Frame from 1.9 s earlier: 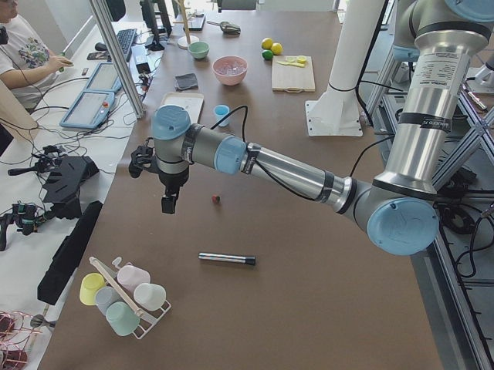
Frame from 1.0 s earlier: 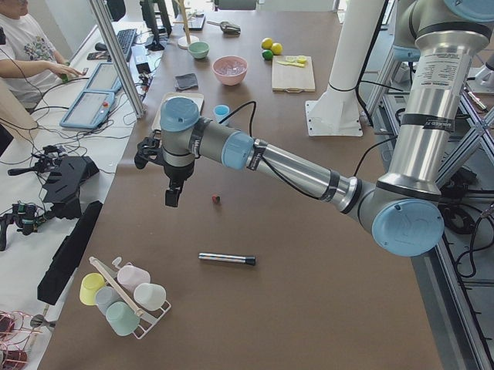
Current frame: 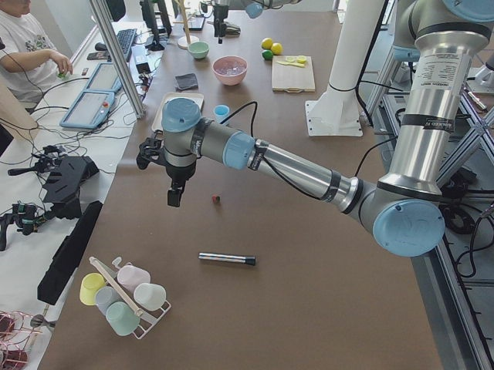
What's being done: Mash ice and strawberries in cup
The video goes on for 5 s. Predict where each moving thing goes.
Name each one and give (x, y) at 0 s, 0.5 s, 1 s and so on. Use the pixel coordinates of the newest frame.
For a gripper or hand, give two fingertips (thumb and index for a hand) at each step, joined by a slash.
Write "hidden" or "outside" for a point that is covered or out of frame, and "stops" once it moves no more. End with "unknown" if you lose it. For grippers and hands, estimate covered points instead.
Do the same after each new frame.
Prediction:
clear ice cube: (229, 73) (229, 73) (229, 73) (229, 73) (229, 73) (229, 73) (229, 73) (229, 73) (224, 72) (219, 70) (217, 87)
hand on the left: (66, 72)/(72, 73) (68, 64)/(74, 63) (82, 55)/(89, 54) (98, 47)/(105, 44) (94, 54)/(102, 52) (90, 62)/(98, 60) (90, 62)/(99, 60) (91, 62)/(100, 60) (91, 62)/(100, 60) (91, 62)/(100, 60) (99, 43)/(105, 39)
robot's right gripper: (219, 46)/(215, 40) (225, 66)/(220, 59) (227, 74)/(223, 68) (226, 77)/(222, 70) (226, 78)/(222, 71) (227, 79)/(223, 72) (227, 79)/(224, 74) (226, 78)/(224, 75) (224, 74)/(223, 72) (216, 72)/(215, 69) (212, 89)/(211, 86)

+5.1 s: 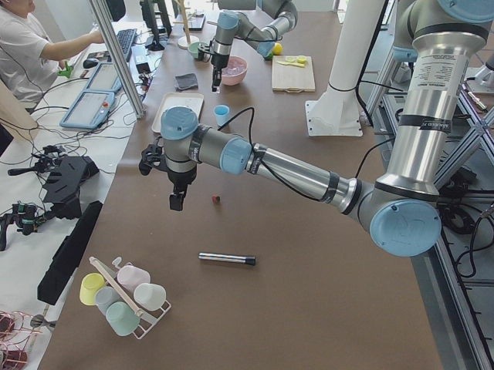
clear ice cube: (217, 92) (218, 98) (219, 104) (221, 110) hidden hidden hidden hidden hidden hidden hidden
hand on the left: (101, 38)/(107, 34) (99, 45)/(105, 42) (96, 52)/(103, 50) (94, 60)/(102, 57) (92, 61)/(100, 59) (90, 62)/(99, 60) (90, 62)/(99, 60) (90, 62)/(99, 60) (90, 62)/(99, 60) (98, 43)/(104, 39) (85, 46)/(90, 45)
robot's right gripper: (213, 93)/(212, 90) (216, 105)/(216, 103) (216, 109)/(216, 106) (217, 111)/(216, 107) (210, 102)/(209, 93) (215, 71)/(216, 63) (226, 64)/(229, 55) (232, 70)/(235, 62) (232, 75)/(233, 67) stops

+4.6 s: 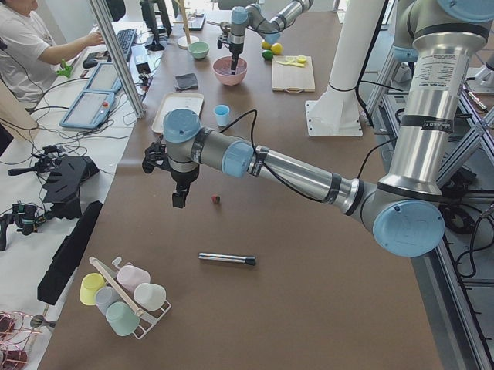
clear ice cube: (233, 72) (233, 72) (233, 72) (232, 70) (231, 67) (224, 78) (215, 91) (218, 99) (220, 105) (220, 108) (221, 110)
hand on the left: (99, 40)/(105, 36) (82, 47)/(88, 47) (66, 54)/(70, 57) outside outside outside (66, 52)/(72, 52) (77, 52)/(84, 52) (86, 53)/(94, 53) stops
robot's right gripper: (231, 76)/(233, 69) (232, 76)/(233, 70) (232, 76)/(233, 71) (232, 75)/(232, 72) (230, 70)/(230, 68) (221, 66)/(221, 64) (213, 90)/(213, 87) (215, 103)/(215, 100) (218, 106)/(218, 103) stops

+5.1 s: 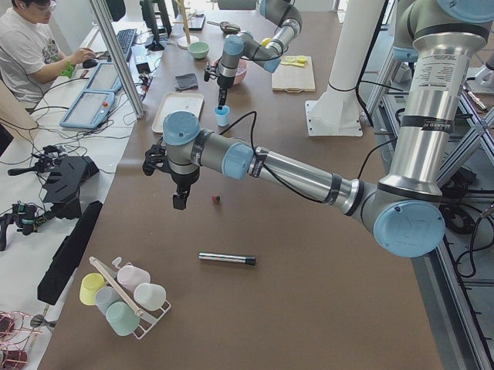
robot's right gripper: (218, 110)/(218, 104) (205, 90)/(206, 82) (212, 67)/(210, 59) (224, 70)/(219, 62) (229, 73)/(223, 65) (231, 76)/(225, 68) (231, 76)/(226, 69) (230, 76)/(227, 72) (230, 75)/(227, 72) (225, 68)/(223, 65) (219, 69)/(218, 67)

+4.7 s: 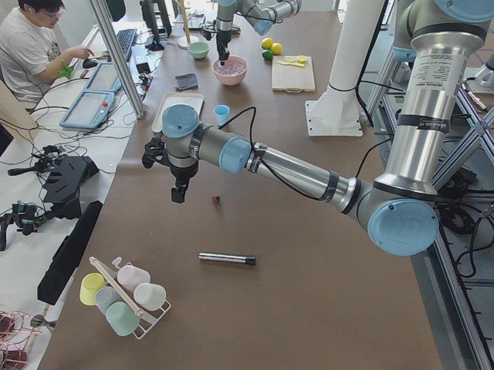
robot's left gripper: (181, 200)/(191, 177) (182, 200)/(191, 177) (184, 202)/(193, 179) (188, 208)/(198, 185) (189, 209)/(197, 186) (189, 208)/(197, 184) (190, 207)/(197, 183) (193, 197)/(201, 175) (195, 186)/(205, 168) (196, 195)/(206, 179) (202, 203)/(212, 187)
robot's right gripper: (221, 67)/(220, 64) (218, 76)/(218, 73) (218, 95)/(217, 92) (219, 103)/(218, 99) (222, 106)/(221, 102) (221, 108)/(220, 104) (220, 112)/(219, 103) (212, 95)/(212, 87) (205, 54)/(204, 48) (212, 32)/(209, 27) (220, 20)/(217, 15)

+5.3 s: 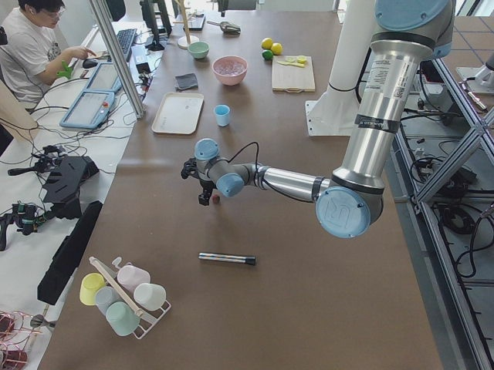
red strawberry: (216, 200) (216, 200) (216, 200) (216, 200) (212, 179) (208, 157) (204, 143) (202, 137) (200, 130) stops
hand on the left: (87, 55)/(96, 55) (87, 54)/(96, 54) (86, 53)/(95, 54) (86, 53)/(93, 55) (76, 59)/(82, 60) (66, 65)/(71, 66) (60, 69)/(65, 70) stops
robot's left gripper: (207, 204)/(216, 189) (211, 202)/(218, 189) (210, 202)/(215, 192) (210, 201)/(214, 194) (211, 199)/(213, 195) (204, 177)/(206, 173) (201, 126)/(202, 124) (206, 104)/(206, 104) (207, 107)/(207, 106) (195, 116)/(197, 105) (194, 127)/(197, 115)

